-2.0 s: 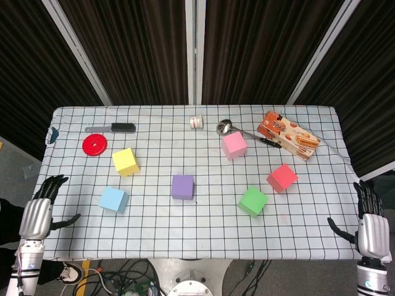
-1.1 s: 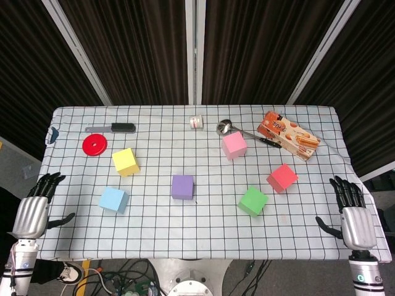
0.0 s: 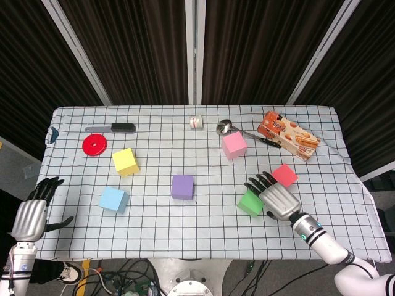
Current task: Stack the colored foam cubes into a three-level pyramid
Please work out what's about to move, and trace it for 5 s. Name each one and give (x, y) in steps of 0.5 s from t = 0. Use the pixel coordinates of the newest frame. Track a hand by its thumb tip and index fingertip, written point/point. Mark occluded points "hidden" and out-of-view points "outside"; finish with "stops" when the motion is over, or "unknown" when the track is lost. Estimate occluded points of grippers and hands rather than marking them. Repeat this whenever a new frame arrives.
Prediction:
green foam cube: (252, 202) (251, 202) (243, 183) (222, 181) (206, 183) (201, 184) stops
right robot hand: (267, 213)/(244, 184) (259, 211)/(238, 183) (250, 193)/(239, 158) (228, 190)/(219, 156) (210, 192)/(201, 158) (205, 192)/(197, 159) (202, 193)/(195, 159) (201, 197)/(193, 160) (208, 197)/(195, 160) (216, 192)/(198, 158) (211, 192)/(192, 161)

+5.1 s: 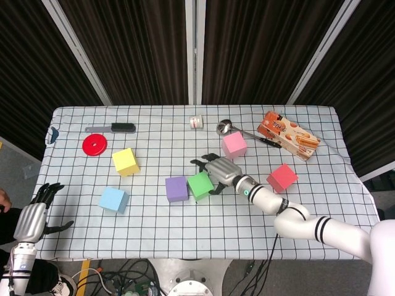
green foam cube: (200, 186) (197, 187) (197, 184) (195, 183) (194, 184) (194, 185) (194, 187) (193, 186) stops
right robot hand: (209, 192)/(191, 162) (206, 192)/(189, 161) (206, 191)/(191, 158) (202, 191)/(188, 157) (201, 192)/(188, 158) (201, 193)/(188, 159) (201, 194)/(188, 161) (199, 193)/(187, 160) (197, 193)/(185, 159) (196, 194)/(185, 160) (203, 193)/(191, 155)

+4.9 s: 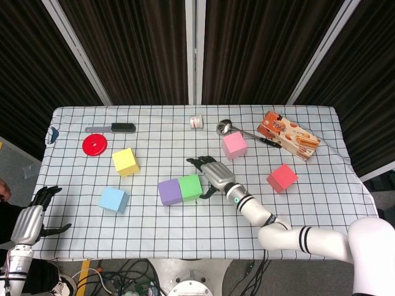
light blue foam cube: (114, 200) (114, 200) (114, 200) (114, 200) (114, 200) (117, 195) (130, 193) (140, 195) (145, 194) (147, 195) (152, 195)
left robot hand: (71, 224)/(62, 189) (83, 220)/(71, 186) (93, 216)/(94, 180) (96, 216)/(107, 183) (109, 210)/(119, 182) (114, 205)/(116, 178) (128, 203)/(128, 176) (139, 204)/(139, 177) (144, 203)/(144, 177) (147, 204)/(145, 178) (152, 205)/(151, 178)
right robot hand: (200, 197)/(186, 160) (214, 178)/(207, 136) (236, 169)/(235, 122) (248, 165)/(251, 118) (250, 165)/(254, 119) (252, 167)/(257, 123) (257, 171)/(260, 126) (260, 171)/(265, 126) (262, 170)/(267, 126) (263, 171)/(268, 126) (264, 171)/(270, 128)

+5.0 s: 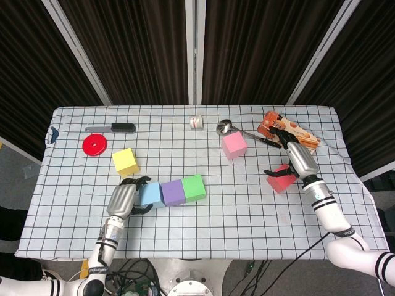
green foam cube: (194, 188) (201, 190) (207, 191) (209, 192) stops
purple foam cube: (173, 192) (181, 193) (186, 194) (188, 194) stops
light blue foam cube: (152, 195) (159, 195) (164, 194) stops
left robot hand: (152, 205)/(151, 178) (159, 205)/(159, 179) (164, 203)/(166, 178) (166, 203)/(169, 177) (167, 203)/(170, 178) (167, 203)/(171, 177) (169, 204)/(172, 177) (167, 205)/(171, 175) (145, 200)/(147, 170) (135, 190)/(135, 161) (147, 197)/(149, 167)
right robot hand: (264, 171)/(270, 128) (268, 171)/(274, 128) (272, 171)/(278, 128) (272, 171)/(280, 128) (272, 171)/(280, 128) (274, 170)/(283, 126) (280, 166)/(291, 122) stops

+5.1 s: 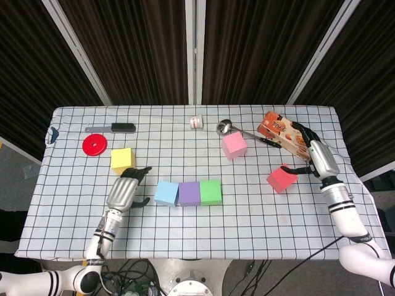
left robot hand: (149, 198)/(152, 168) (156, 201)/(159, 169) (142, 199)/(142, 166) (104, 194)/(98, 161) (69, 192)/(57, 161) (61, 199)/(48, 168) (59, 202)/(46, 171) (58, 203)/(45, 173) (59, 204)/(46, 175) stops
right robot hand: (281, 166)/(293, 123) (284, 168)/(296, 124) (280, 171)/(290, 127) (265, 177)/(270, 133) (231, 188)/(226, 147) (203, 197)/(195, 158) (193, 200)/(183, 163) (191, 202)/(181, 165) stops

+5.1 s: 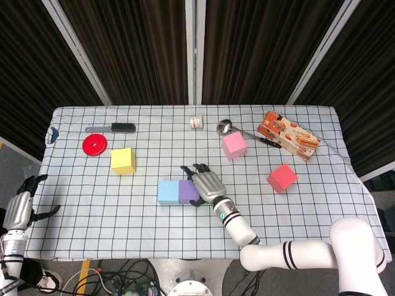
right robot hand: (190, 201)/(181, 166) (189, 202)/(180, 167) (189, 202)/(180, 168) (196, 202)/(186, 166) (209, 202)/(197, 163) (214, 204)/(201, 167) (212, 202)/(200, 166) (210, 202)/(199, 166) (209, 202)/(197, 167) (210, 201)/(198, 165) (212, 199)/(201, 160)

